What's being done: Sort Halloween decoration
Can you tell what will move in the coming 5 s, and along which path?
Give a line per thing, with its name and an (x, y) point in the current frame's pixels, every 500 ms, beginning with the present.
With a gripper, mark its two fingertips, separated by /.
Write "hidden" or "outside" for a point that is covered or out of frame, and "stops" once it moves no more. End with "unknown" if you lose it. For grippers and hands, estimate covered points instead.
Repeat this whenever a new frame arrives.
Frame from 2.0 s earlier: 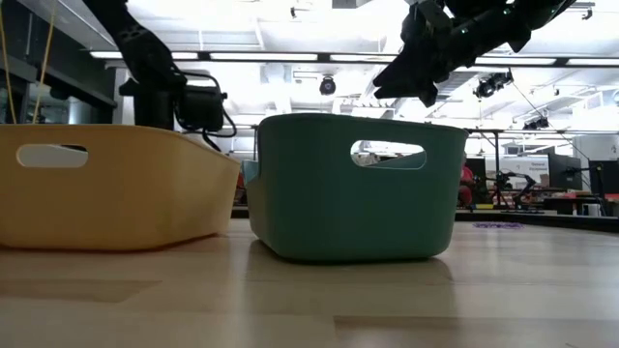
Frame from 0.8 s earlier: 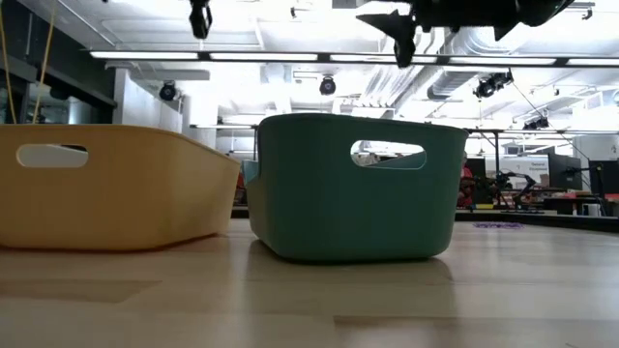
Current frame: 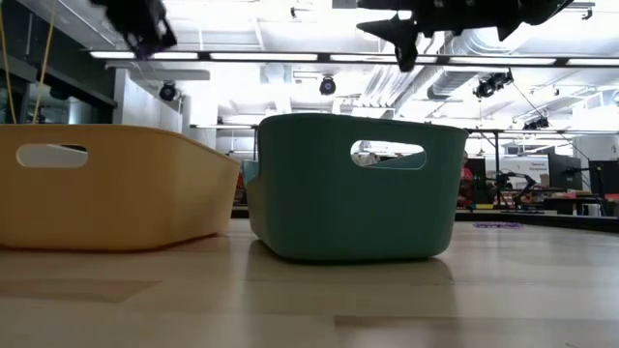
small purple decoration: (483, 225) (483, 225) (483, 225) (483, 225) (483, 225) (483, 225) (483, 225) (483, 225) (481, 225) (481, 224) (416, 123)
robot's left gripper: (165, 46)/(165, 46) (135, 188)/(135, 188) (163, 184)/(154, 182) (249, 27)/(253, 17) (292, 14)/(293, 8) (293, 12)/(293, 12) (290, 10)/(290, 10) (290, 12)/(290, 12) (290, 15)/(290, 15) stops
robot's right gripper: (357, 9)/(355, 27) (357, 17)/(356, 34) (357, 18)/(356, 35) outside/(353, 16) outside/(353, 12) (354, 3)/(353, 19) (459, 169)/(469, 169) (474, 207)/(487, 207) (472, 223)/(484, 222) (478, 223)/(479, 222) (421, 159)/(421, 159)

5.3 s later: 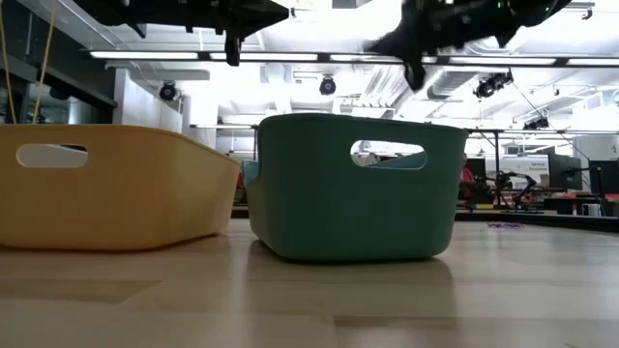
green plastic bin: (356, 188) (356, 188) (356, 188) (356, 188) (356, 188) (356, 188) (356, 188) (325, 187) (290, 187) (273, 187) (271, 187)
small purple decoration: (368, 47) hidden hidden hidden (116, 106) hidden hidden hidden hidden hidden hidden
robot's left gripper: (290, 16)/(290, 16) (290, 16)/(290, 16) outside outside outside outside outside outside stops
robot's right gripper: (364, 54)/(364, 54) outside outside (169, 29)/(169, 29) (126, 107)/(126, 107) (297, 122)/(297, 122) (483, 109)/(483, 109) (462, 159)/(462, 159) (382, 128)/(382, 128) (396, 164)/(396, 164) (379, 176)/(379, 176)

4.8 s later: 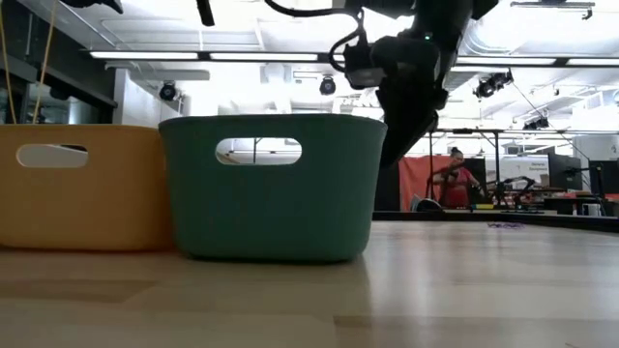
robot's left gripper: outside outside outside outside (259, 2)/(259, 2) outside (264, 1)/(264, 1) (260, 47)/(260, 46) (177, 187)/(190, 184) (160, 221)/(180, 219) (163, 219)/(164, 219)
robot's right gripper: (385, 170)/(385, 170) (369, 186)/(369, 186) (353, 180)/(353, 180) (412, 112)/(412, 112) (416, 40)/(416, 40) outside outside (342, 6)/(342, 6) (345, 22)/(345, 22) (348, 32)/(348, 32) (348, 34)/(348, 34)

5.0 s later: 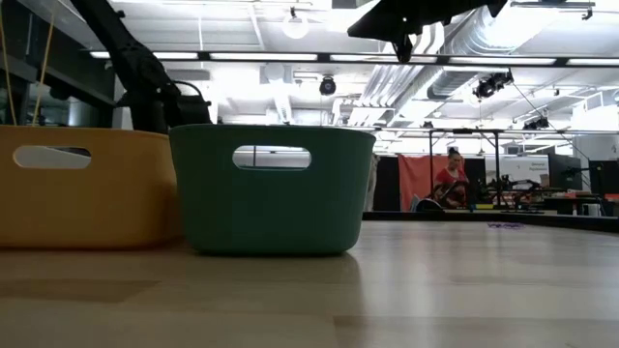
robot's left gripper: (163, 219)/(164, 219) (207, 123)/(207, 123) (251, 2)/(251, 2) (252, 3)/(252, 3) (161, 74)/(161, 74) (116, 189)/(116, 189) (110, 216)/(109, 216) (151, 139)/(139, 134) (271, 8)/(272, 1) (287, 18)/(287, 18) (286, 18)/(286, 18)
robot's right gripper: (348, 34)/(348, 34) (347, 31)/(347, 31) outside outside (345, 5)/(345, 6) (345, 10)/(345, 10) (348, 19)/(348, 19) (348, 19)/(348, 19) (346, 13)/(346, 13) (343, 1)/(343, 1) (343, 1)/(343, 1)

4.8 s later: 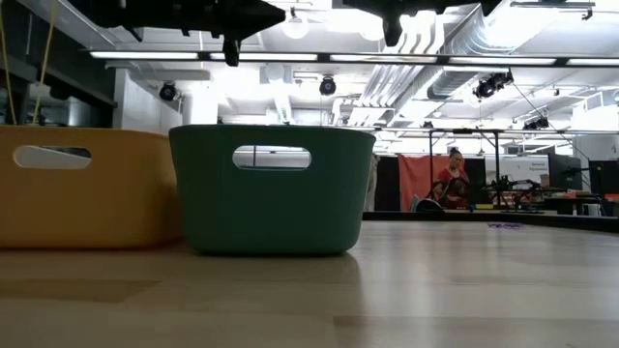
small dark purple decoration: (510, 225) (510, 225) (510, 225) (510, 225) (509, 220) (507, 214) (497, 200) hidden hidden hidden (233, 70)
robot's left gripper: (286, 18)/(286, 18) (286, 20)/(286, 20) (285, 33)/(285, 33) (285, 33)/(285, 33) (285, 33)/(285, 33) (285, 33)/(285, 33) (284, 32)/(284, 32) (283, 33)/(283, 33) (282, 1)/(282, 1) (280, 0)/(280, 0) outside
robot's right gripper: (343, 1)/(343, 1) (369, 51)/(369, 51) (482, 185)/(493, 186) (507, 209)/(524, 208) (507, 226)/(521, 225) (520, 230)/(521, 230) (478, 188)/(478, 188) (325, 58)/(325, 58) outside outside (235, 88)/(235, 88)

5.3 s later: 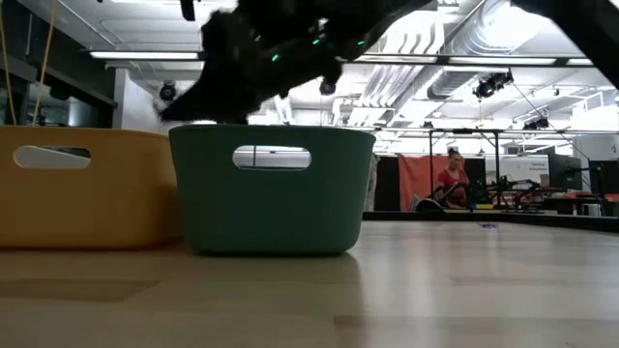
robot's left gripper: outside outside outside outside outside outside (270, 15)/(270, 15) (277, 7)/(277, 7) (277, 7)/(277, 7) (277, 5)/(277, 5) (253, 74)/(254, 72)
robot's right gripper: (167, 116)/(167, 116) (151, 170)/(151, 170) (155, 153)/(158, 158) (229, 129)/(225, 145) (355, 108)/(346, 125) (357, 64)/(357, 77) (341, 0)/(341, 7) (342, 10)/(342, 10) (342, 11)/(342, 11) (344, 21)/(344, 21) (344, 24)/(344, 24)

